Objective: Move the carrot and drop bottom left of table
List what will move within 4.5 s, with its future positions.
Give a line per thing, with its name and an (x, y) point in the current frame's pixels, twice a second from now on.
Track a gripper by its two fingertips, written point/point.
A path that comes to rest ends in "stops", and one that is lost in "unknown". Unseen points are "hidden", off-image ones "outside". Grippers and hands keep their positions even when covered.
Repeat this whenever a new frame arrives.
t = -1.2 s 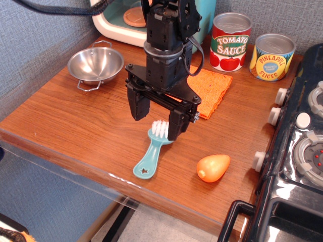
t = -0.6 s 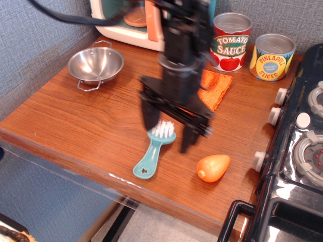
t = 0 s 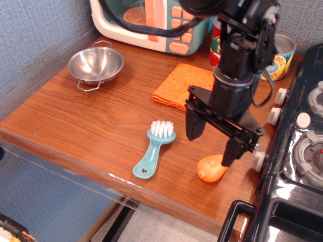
orange toy carrot: (213, 168) (213, 168) (215, 170) (188, 157) (142, 135) (54, 156) (36, 140) (25, 127) (37, 124) (43, 123)
black robot gripper: (191, 139)/(226, 165) (200, 153)/(233, 179) (201, 164)/(227, 186) (175, 156)/(200, 173) (132, 134)/(157, 149) (43, 154)/(68, 167) (25, 139)/(49, 151) (13, 127)/(37, 137) (25, 122)/(49, 132) (31, 116)/(60, 127)

